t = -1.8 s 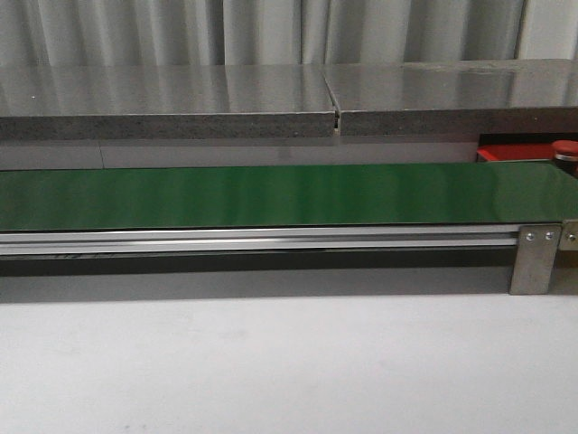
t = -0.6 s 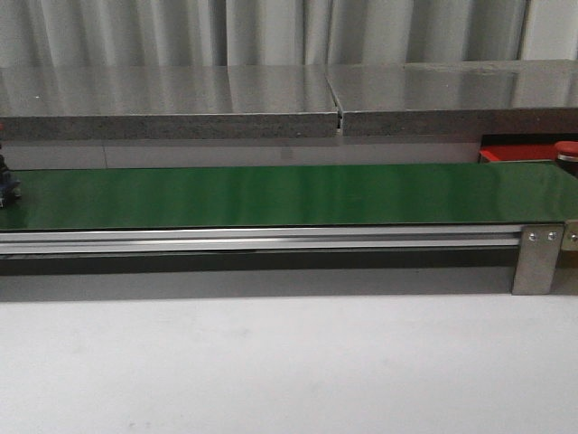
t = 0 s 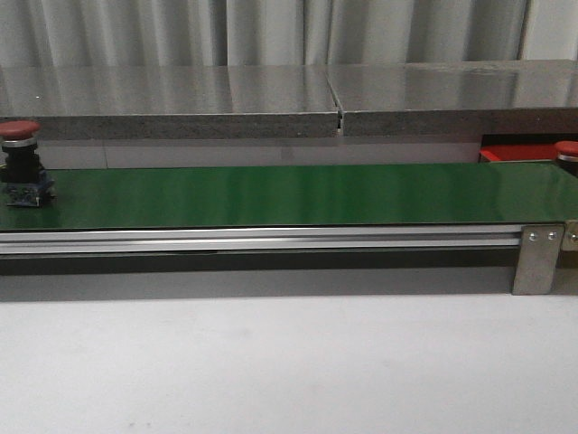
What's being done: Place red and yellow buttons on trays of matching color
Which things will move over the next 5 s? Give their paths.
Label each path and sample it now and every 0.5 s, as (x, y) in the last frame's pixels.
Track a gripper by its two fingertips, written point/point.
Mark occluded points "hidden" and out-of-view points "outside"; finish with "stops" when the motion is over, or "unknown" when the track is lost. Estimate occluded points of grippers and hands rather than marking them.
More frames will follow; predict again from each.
red mushroom push button: (24, 164) (49, 164) (77, 163) (105, 162) (133, 162) (162, 162) (188, 161) (216, 161) (244, 160) (273, 160) (302, 159)
yellow mushroom push button: hidden hidden hidden hidden hidden hidden hidden hidden (2, 185) (12, 176) (28, 166)
robot's right gripper: outside outside outside outside outside outside outside outside outside (442, 33)/(498, 41) (350, 69)/(400, 77)

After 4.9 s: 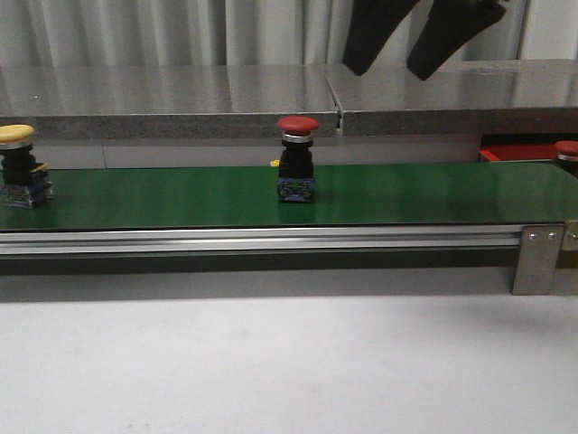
red mushroom push button: (296, 159) (325, 158) (379, 134) (450, 94) hidden hidden hidden hidden hidden hidden hidden
yellow mushroom push button: (23, 166) (50, 166) (77, 165) (104, 165) (132, 165) (160, 165) (190, 163) (219, 163) (248, 162) (277, 162) (307, 161)
robot's right gripper: (369, 58)/(419, 66) (320, 112)/(365, 116) (331, 126)/(358, 126) (389, 69)/(417, 71) (557, 45)/outside outside outside outside outside outside (481, 84)/(537, 92)

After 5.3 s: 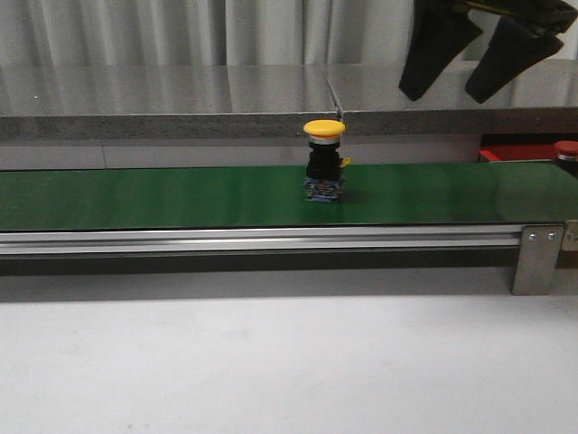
yellow mushroom push button: (325, 161) (353, 161) (372, 151) (393, 126) (441, 114) hidden hidden hidden hidden hidden hidden
robot's right gripper: (423, 84)/(475, 91) (363, 128)/(405, 129) (362, 142)/(385, 141) (367, 100)/(393, 102) (413, 96)/(443, 96) (518, 100)/(553, 102) outside outside outside outside outside

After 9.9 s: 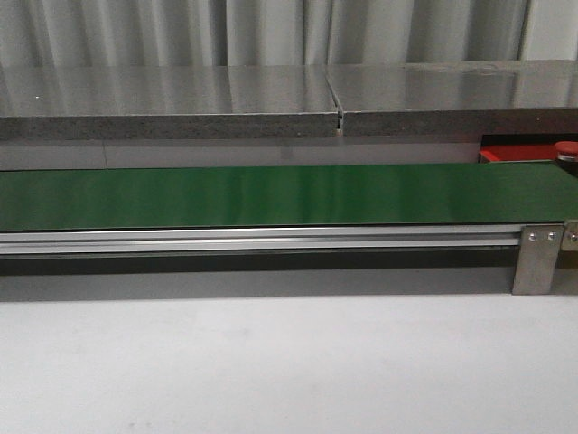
red mushroom push button: hidden hidden hidden hidden hidden hidden hidden hidden hidden (20, 167) (49, 167)

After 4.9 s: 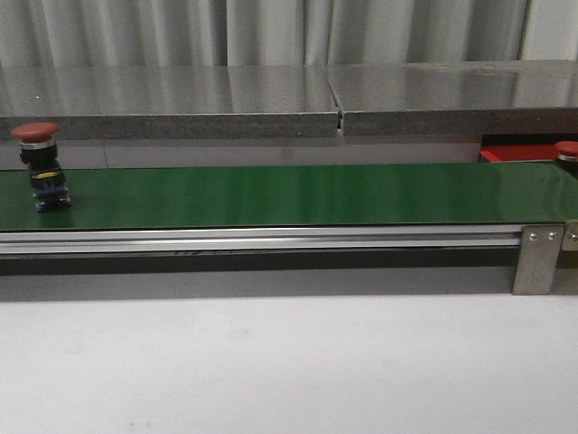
red mushroom push button: (43, 167) (74, 166) (102, 166) (132, 166) (162, 165) (190, 165) (219, 164) (248, 164) (278, 163) (305, 163) (332, 162)
yellow mushroom push button: hidden hidden hidden hidden hidden hidden hidden hidden (2, 190) (8, 175) (26, 169)

